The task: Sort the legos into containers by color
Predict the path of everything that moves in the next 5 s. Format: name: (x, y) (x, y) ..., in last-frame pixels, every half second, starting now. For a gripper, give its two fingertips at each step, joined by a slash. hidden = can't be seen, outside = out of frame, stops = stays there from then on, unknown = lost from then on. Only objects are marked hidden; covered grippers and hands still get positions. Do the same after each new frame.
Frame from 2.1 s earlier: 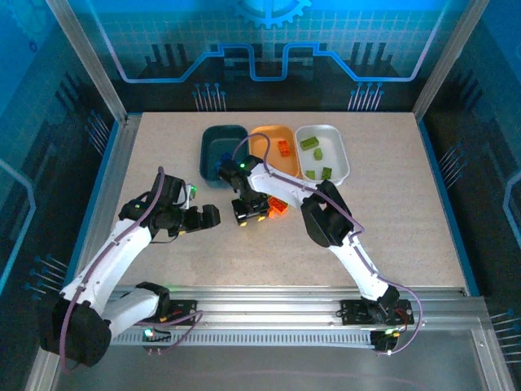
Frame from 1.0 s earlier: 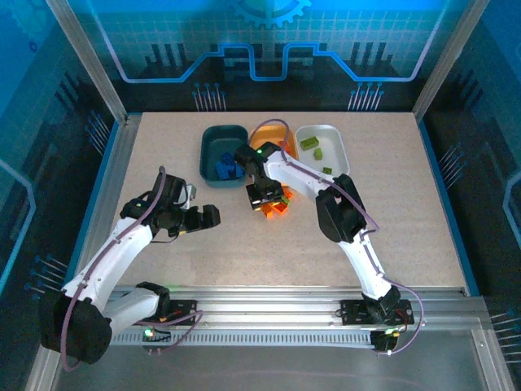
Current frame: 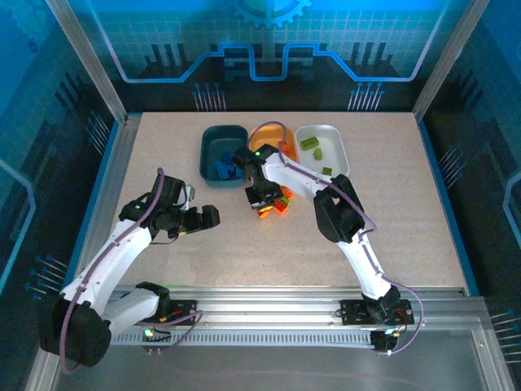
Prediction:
small orange lego brick: (264, 212) (265, 184) (268, 171) (268, 171) hidden hidden hidden hidden (268, 171) hidden hidden
long orange lego brick: (278, 205) (278, 205) (278, 205) (278, 205) (278, 205) (277, 208) (276, 221) (280, 209) (285, 177) hidden hidden
robot's left gripper: (190, 227)/(216, 220) (191, 228)/(217, 220) (195, 228)/(220, 221) (206, 226)/(230, 217) (207, 219)/(232, 210) (202, 219)/(226, 210) (201, 222)/(225, 212) stops
robot's right gripper: (265, 209)/(266, 208) (269, 183)/(270, 183) (276, 160)/(279, 160) (281, 181)/(294, 181) (266, 202)/(278, 198) (270, 201)/(281, 196) (270, 220)/(281, 215) (273, 232)/(278, 230) (269, 188)/(275, 188) (270, 164)/(276, 164) (272, 155)/(287, 157)

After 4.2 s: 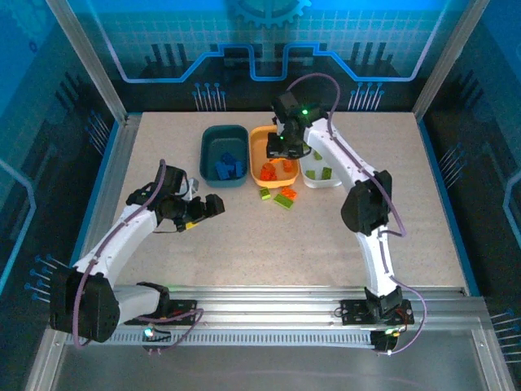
robot's right gripper: (272, 158)/(278, 158) (269, 161)/(282, 163) (277, 170)/(292, 168) (277, 214)/(291, 206) (273, 212)/(285, 204) (267, 227)/(279, 221) (278, 214)/(292, 206) (269, 224)/(281, 216) (272, 220)/(288, 217) (270, 212)/(288, 215) (277, 208)/(292, 212)

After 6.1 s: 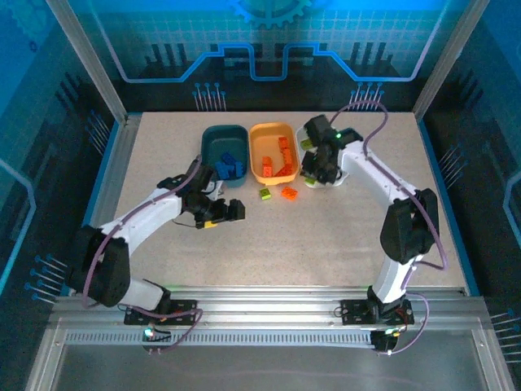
long green lego brick: (311, 177) hidden hidden hidden hidden (309, 162) stops
small orange lego brick: (289, 193) (289, 193) (289, 193) (289, 193) (288, 196) (285, 206) (282, 210) (281, 209) (278, 197) (274, 177) (270, 157)
robot's left gripper: (217, 224)/(242, 218) (223, 219)/(247, 211) (223, 217)/(247, 209) (214, 218)/(238, 209) (206, 225)/(231, 215) (207, 226)/(231, 216) (206, 227)/(230, 217) stops
robot's right gripper: (307, 177)/(314, 180) (306, 161)/(315, 166) (290, 172)/(305, 173) (286, 196)/(296, 195) (289, 195)/(296, 194) (287, 196)/(293, 195) (275, 213)/(290, 209) (274, 210)/(288, 205) (283, 207)/(288, 205) (278, 148)/(283, 149) (266, 153)/(274, 157)

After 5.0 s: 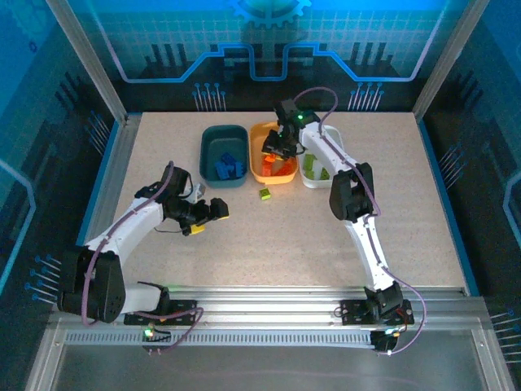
robot's left gripper: (205, 227)/(227, 216) (205, 227)/(227, 216) (202, 224)/(224, 212) (200, 226)/(222, 214) (199, 227)/(221, 216) (198, 228)/(221, 216) (198, 229)/(220, 217) (198, 230)/(220, 218) (198, 231)/(220, 219) (202, 226)/(223, 213) (209, 212)/(229, 197)
robot's right gripper: (266, 153)/(274, 157) (263, 149)/(277, 153) (260, 191)/(277, 185) (261, 211)/(280, 203) (260, 210)/(278, 203) (259, 205)/(275, 199) (260, 202)/(273, 197) (260, 197)/(271, 193) (267, 198)/(274, 195) (282, 149)/(291, 149) (317, 141)/(325, 142)

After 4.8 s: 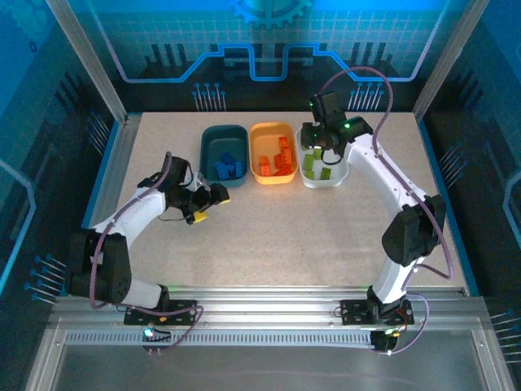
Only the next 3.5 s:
robot's left gripper: (207, 215)/(228, 200) (210, 212)/(230, 196) (210, 212)/(230, 196) (152, 186)/(176, 170) (147, 190)/(174, 179) (156, 182)/(183, 176) (168, 185)/(194, 183) (167, 184)/(194, 182)
robot's right gripper: (307, 137)/(316, 137) (316, 143)/(323, 144) (308, 145)/(324, 149) (347, 148)/(365, 151) (342, 173)/(359, 171) (340, 182)/(356, 179) (340, 182)/(356, 178) (334, 185)/(359, 180)

